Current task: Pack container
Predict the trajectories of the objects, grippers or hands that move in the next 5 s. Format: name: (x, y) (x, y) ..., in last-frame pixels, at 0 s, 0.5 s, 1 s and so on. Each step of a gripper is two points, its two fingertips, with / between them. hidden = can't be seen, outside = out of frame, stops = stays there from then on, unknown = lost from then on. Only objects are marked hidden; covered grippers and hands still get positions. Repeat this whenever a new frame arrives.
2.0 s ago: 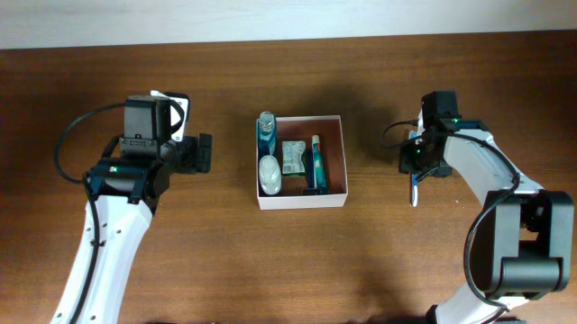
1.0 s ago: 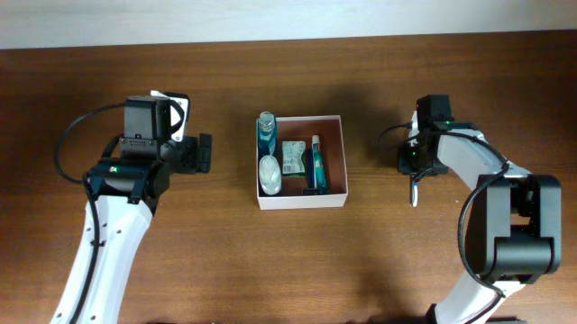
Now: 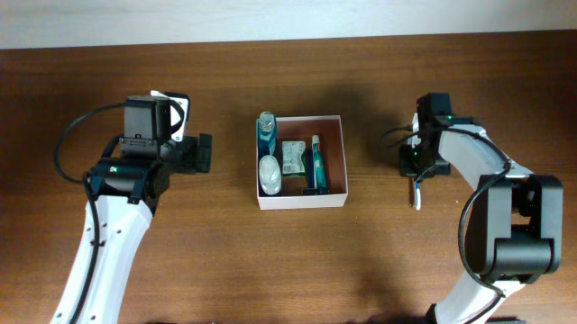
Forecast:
blue and white toothbrush: (416, 170) (405, 151) (369, 138) (337, 145) (318, 151) (316, 156) (316, 160) stops
robot's right gripper: (413, 172)/(413, 172) (411, 152)/(411, 152) (357, 140)/(357, 140) (319, 144)/(319, 144) (315, 150)/(315, 150) (313, 157)/(313, 157) (313, 162)/(313, 162) (310, 161)/(311, 161) (312, 154)/(312, 154) (356, 136)/(357, 136) (472, 233)/(473, 233)

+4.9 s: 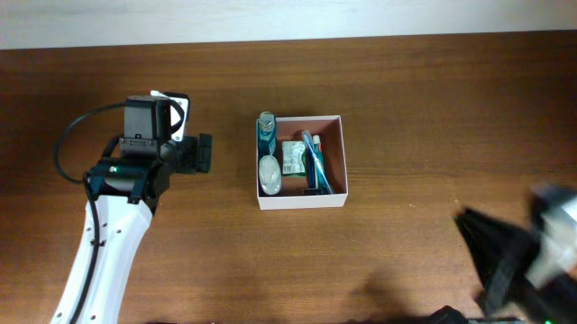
robot's right gripper: (452, 210)/(453, 210) outside outside outside (421, 273)/(428, 265) (361, 242)/(398, 219) (354, 227)/(390, 204) (343, 229)/(377, 206) (344, 228)/(380, 209) (345, 219)/(381, 201) (343, 217)/(379, 195)

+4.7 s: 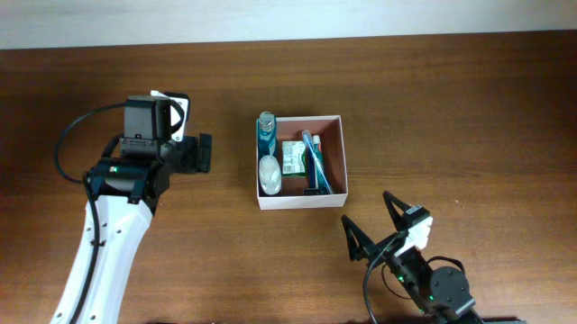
robot's left gripper: (154, 140)/(204, 145) (154, 140)/(204, 145) (166, 133)/(214, 140) (141, 146)/(203, 165) (113, 190)/(185, 213) (144, 198)/(209, 233) (138, 248)/(205, 286) (93, 275)/(167, 287) outside (83, 285)/(162, 297) (110, 224)/(177, 230)
robot's right gripper: (345, 217)/(381, 196) (343, 218)/(379, 196) (342, 221)/(377, 201) (339, 230)/(374, 210) (339, 234)/(373, 214) stops

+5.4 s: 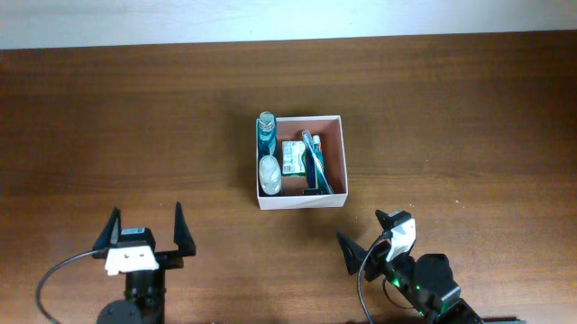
robot's left gripper: (121, 207)/(178, 202) (139, 207)/(190, 203) stops
robot's right gripper: (339, 234)/(373, 215) (339, 234)/(373, 215) (339, 234)/(373, 215) (339, 234)/(373, 215) (347, 226)/(383, 209) (381, 204)/(421, 196) (396, 198)/(437, 195) (413, 193)/(455, 197) (418, 192)/(463, 198) (418, 192)/(463, 198) (404, 198)/(453, 193)

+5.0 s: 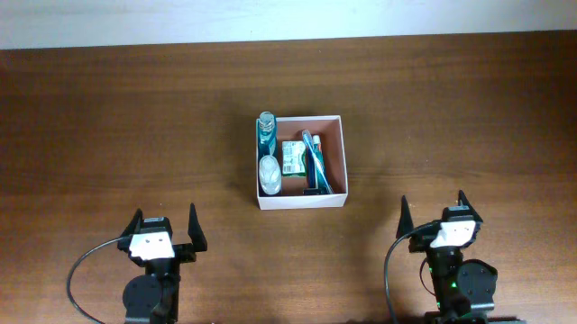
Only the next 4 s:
robot's right gripper: (404, 198)/(453, 193) (396, 202)/(444, 190) (386, 206)/(432, 189) stops

